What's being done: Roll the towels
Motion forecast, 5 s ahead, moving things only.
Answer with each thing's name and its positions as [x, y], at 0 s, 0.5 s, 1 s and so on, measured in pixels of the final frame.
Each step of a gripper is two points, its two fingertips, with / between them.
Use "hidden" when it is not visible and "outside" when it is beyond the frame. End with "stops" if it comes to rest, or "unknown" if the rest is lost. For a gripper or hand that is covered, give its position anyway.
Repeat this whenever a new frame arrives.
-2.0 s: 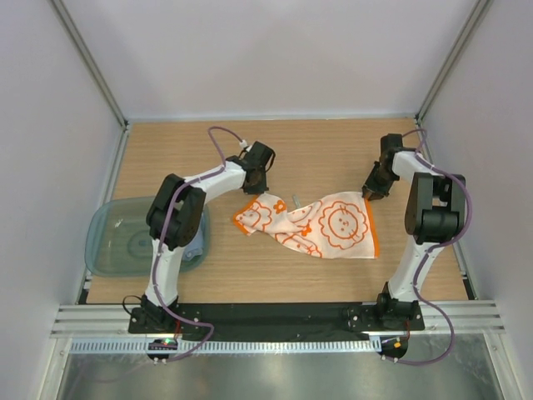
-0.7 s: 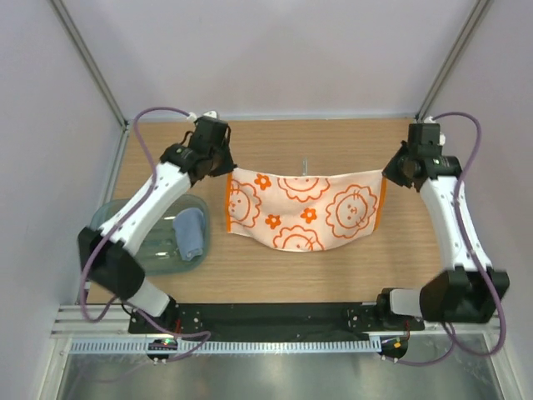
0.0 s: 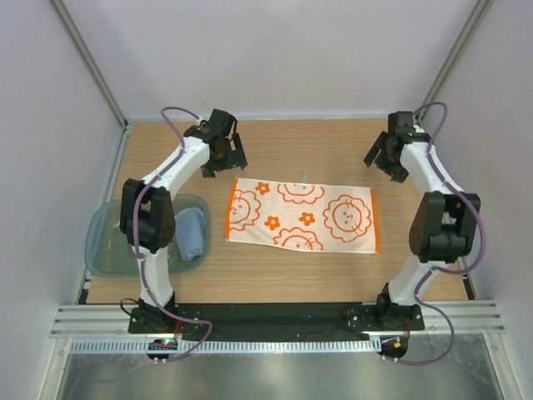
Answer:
translucent teal plastic bin: [147, 236] [144, 236] [141, 236] [126, 240] stops
rolled blue towel: [190, 233] [187, 233] [183, 233] [169, 234] stops
robot's left gripper: [218, 176]/[243, 168] [226, 234]/[248, 229] [220, 236]/[240, 229] [203, 234]/[220, 225] [212, 241]/[230, 234] [226, 237]/[233, 235] [231, 234]/[231, 234] [227, 232]/[227, 232] [224, 231]/[225, 231] [220, 230]/[220, 230] [215, 214]/[215, 214]
robot's right gripper: [370, 167]/[392, 179] [365, 213]/[386, 228] [363, 208]/[383, 223] [362, 210]/[382, 225] [362, 210]/[382, 226] [366, 211]/[387, 226] [368, 221]/[386, 237] [373, 242]/[382, 253] [375, 247]/[376, 249] [372, 238]/[372, 238] [372, 217]/[372, 217]

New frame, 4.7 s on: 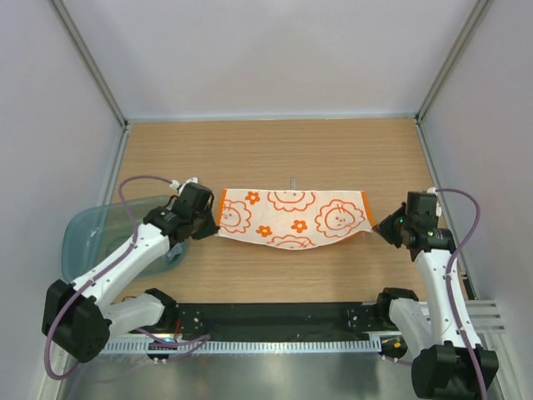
orange and white floral towel: [294, 217] [293, 212] [291, 206] [290, 201] [292, 202] [292, 202] [292, 202] [292, 202] [294, 202] [301, 202] [310, 202]
robot's left gripper: [216, 229]/[216, 229] [214, 203]/[214, 203] [217, 191]/[217, 191] [217, 182]/[218, 181] [208, 184]/[227, 177] [197, 174]/[222, 164] [188, 189]/[216, 183] [187, 201]/[215, 196] [188, 201]/[216, 197] [190, 202]/[217, 198] [193, 205]/[219, 201]
robot's right gripper: [376, 228]/[376, 228] [369, 207]/[369, 207] [365, 195]/[365, 195] [364, 189]/[364, 189] [364, 192]/[369, 199] [375, 169]/[392, 185] [364, 213]/[376, 224] [362, 213]/[371, 222] [364, 210]/[368, 214] [387, 217]/[388, 217] [384, 181]/[384, 181]

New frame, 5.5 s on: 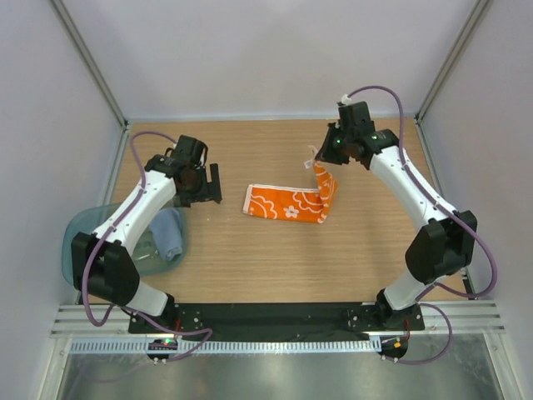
orange and white floral towel: [293, 198] [289, 201] [284, 204] stops
robot's left gripper: [192, 205]/[219, 201] [191, 206]/[218, 201] [190, 205]/[217, 201] [189, 205]/[216, 201] [195, 207]/[218, 203] [216, 216]/[237, 215] [228, 201]/[245, 199] [253, 198]/[267, 196] [257, 195]/[268, 194] [259, 193]/[259, 193] [238, 181]/[258, 182]
robot's right gripper: [318, 158]/[319, 158] [284, 177]/[284, 177] [254, 202]/[260, 203] [236, 199]/[258, 199] [303, 206]/[323, 213] [309, 215]/[326, 223] [312, 219]/[315, 221] [314, 225]/[316, 226] stops

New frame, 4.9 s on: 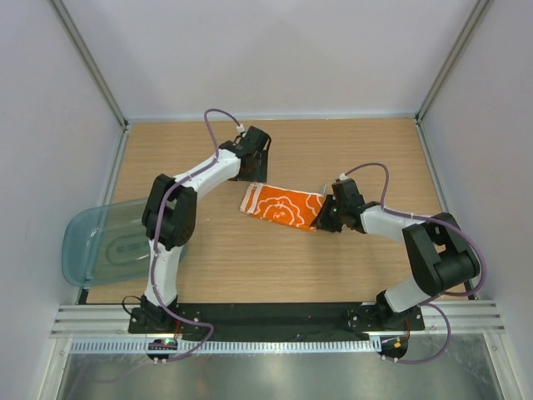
robot's left gripper: [239, 180]/[260, 181] [237, 195]/[253, 195] [247, 212]/[257, 212] [249, 211]/[249, 211] [233, 204]/[233, 204] [233, 192]/[239, 192] [264, 193]/[267, 193] [255, 202]/[257, 202] [254, 200]/[256, 200] [245, 190]/[257, 190] [279, 209]/[287, 210]
robot's right gripper: [313, 225]/[315, 227] [311, 225]/[313, 226] [310, 225]/[313, 226] [309, 225]/[312, 227] [305, 224]/[311, 226] [311, 228]/[330, 234] [305, 199]/[310, 201] [307, 206]/[310, 207] [304, 222]/[308, 224] [307, 213]/[317, 216] [313, 219]/[316, 220]

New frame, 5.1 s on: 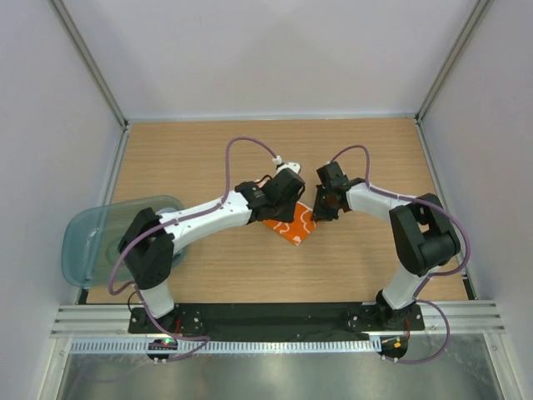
orange and white floral towel: [277, 212] [277, 212] [277, 212] [277, 212] [276, 214] [278, 219] stops
robot's left gripper: [284, 214]/[292, 216] [292, 243]/[297, 245] [289, 244]/[290, 244] [297, 236]/[298, 236] [295, 240]/[295, 241] [294, 248]/[294, 248] [299, 255]/[300, 255] [295, 242]/[304, 244] [281, 247]/[292, 252] [293, 249]/[308, 259] [297, 253]/[311, 263]
robot's right gripper: [312, 219]/[315, 220] [311, 218]/[313, 219] [311, 218]/[313, 219] [311, 218]/[312, 219] [311, 219]/[313, 220] [314, 221]/[322, 222] [321, 219]/[337, 224] [310, 239]/[323, 247] [307, 239]/[311, 241] [310, 236]/[312, 237] [310, 235]/[313, 237]

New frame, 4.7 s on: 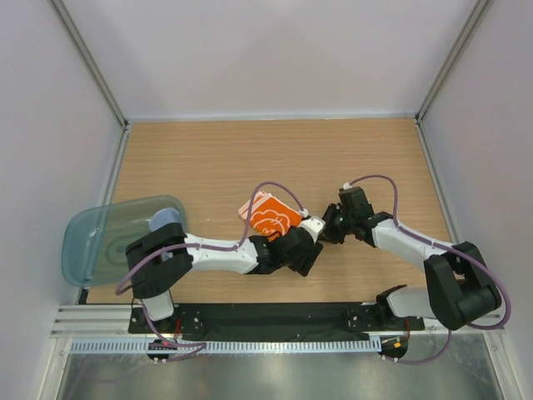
orange and white floral towel: [278, 223] [278, 222] [278, 222] [294, 227] [293, 230] [285, 231] [282, 231] [280, 231] stops
robot's left gripper: [298, 253]/[312, 263] [295, 250]/[307, 258] [300, 251]/[300, 251] [317, 247]/[317, 247] [296, 253]/[296, 253] [289, 249]/[290, 248] [286, 251]/[286, 251] [275, 255]/[282, 250] [268, 228]/[287, 234] [283, 242]/[299, 257] [285, 245]/[300, 260]
robot's right gripper: [310, 235]/[313, 237] [309, 234]/[312, 236] [308, 234]/[312, 237] [328, 209]/[341, 215] [329, 218]/[343, 224] [311, 230]/[314, 231] [303, 233]/[304, 234] [299, 233]/[299, 233] [296, 234]/[297, 234] stops

